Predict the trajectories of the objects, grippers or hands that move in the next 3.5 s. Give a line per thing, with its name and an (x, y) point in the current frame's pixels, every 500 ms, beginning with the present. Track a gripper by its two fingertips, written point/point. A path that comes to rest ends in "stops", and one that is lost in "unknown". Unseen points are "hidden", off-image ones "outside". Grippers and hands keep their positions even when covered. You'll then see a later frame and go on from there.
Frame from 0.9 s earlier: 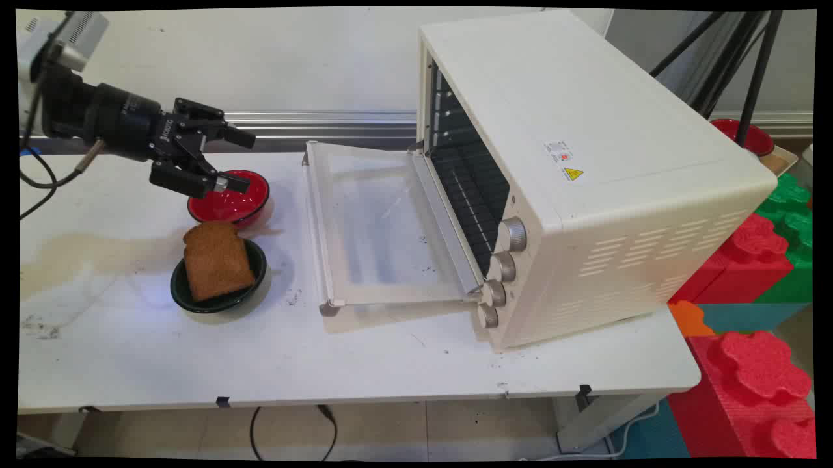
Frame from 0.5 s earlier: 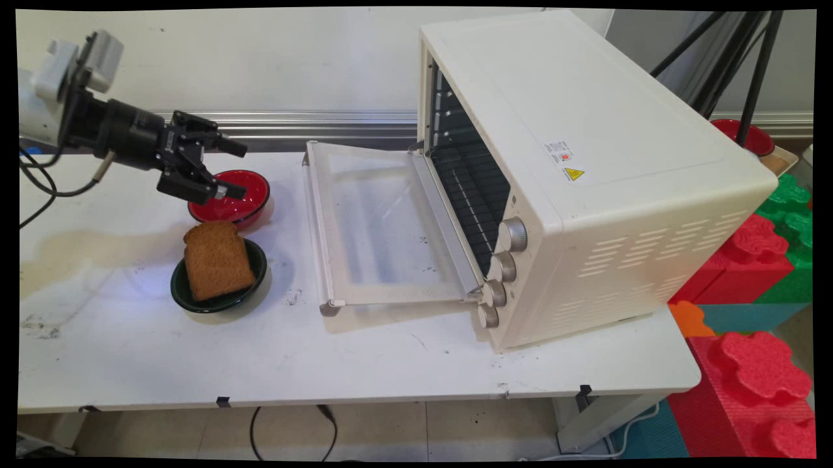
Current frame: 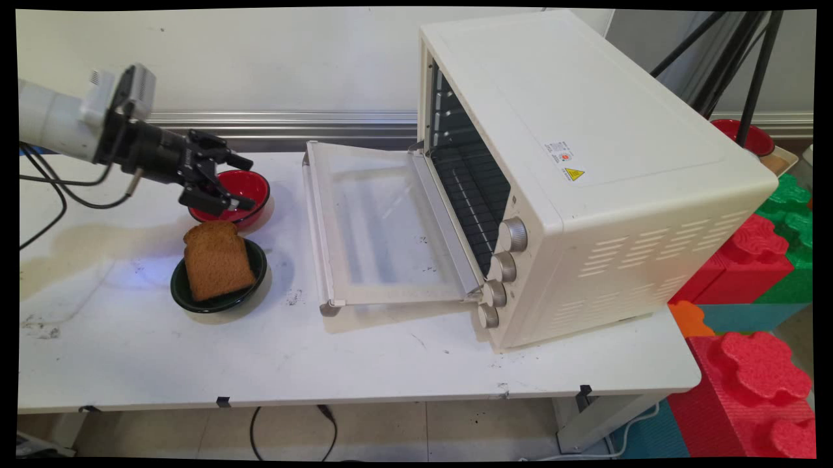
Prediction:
glass toaster oven door: (381, 225) (381, 225) (381, 225) (381, 225) (381, 222) (386, 210) (400, 191) (416, 177)
black robot gripper: (254, 205)/(252, 165) (276, 216)/(274, 181) (298, 218)/(295, 203) (310, 218)/(309, 212) (319, 216)/(318, 209) (332, 194)/(331, 188) (363, 165)/(362, 159) (396, 143)/(394, 137)

